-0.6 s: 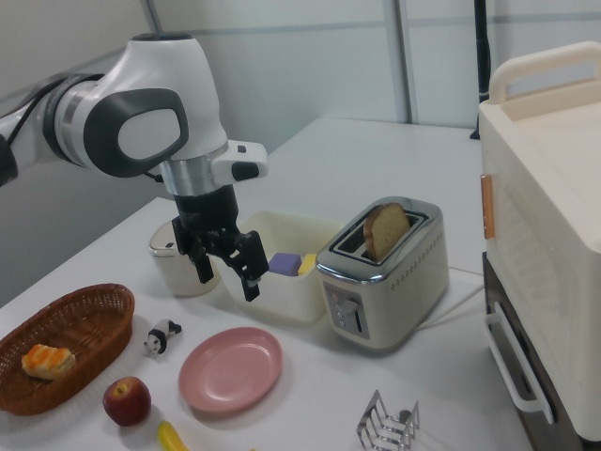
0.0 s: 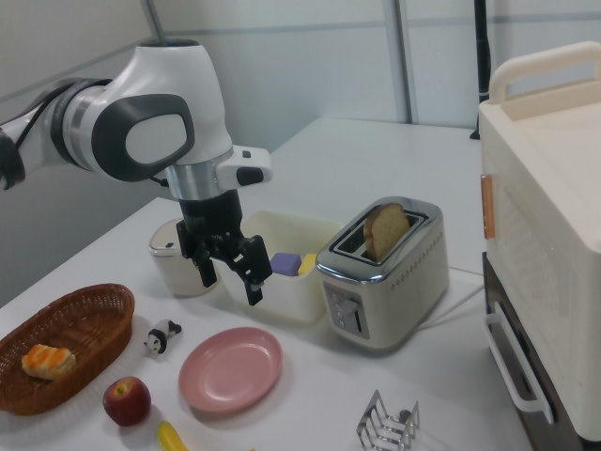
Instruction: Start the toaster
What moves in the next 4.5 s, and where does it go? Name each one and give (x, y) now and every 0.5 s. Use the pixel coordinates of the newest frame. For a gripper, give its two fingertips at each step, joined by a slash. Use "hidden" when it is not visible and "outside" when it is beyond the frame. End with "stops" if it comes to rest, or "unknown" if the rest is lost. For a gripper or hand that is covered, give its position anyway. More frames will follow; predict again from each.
slice of bread: (386, 235) (386, 235) (386, 235) (386, 235) (386, 236) (387, 243) (389, 250) (390, 255) (388, 244) (386, 235)
gray toaster lever: (347, 307) (347, 307) (347, 307) (347, 307) (347, 308) (348, 317) (350, 325) (352, 331) (349, 318) (347, 307)
gripper: (256, 301)/(214, 285) (264, 298)/(221, 283) (272, 294)/(235, 281) (302, 280)/(278, 273) (318, 292)/(318, 292) (336, 305)/(336, 305) (351, 323)/(351, 323) (354, 333)/(354, 333) (350, 321)/(349, 321) (305, 308)/(300, 306)

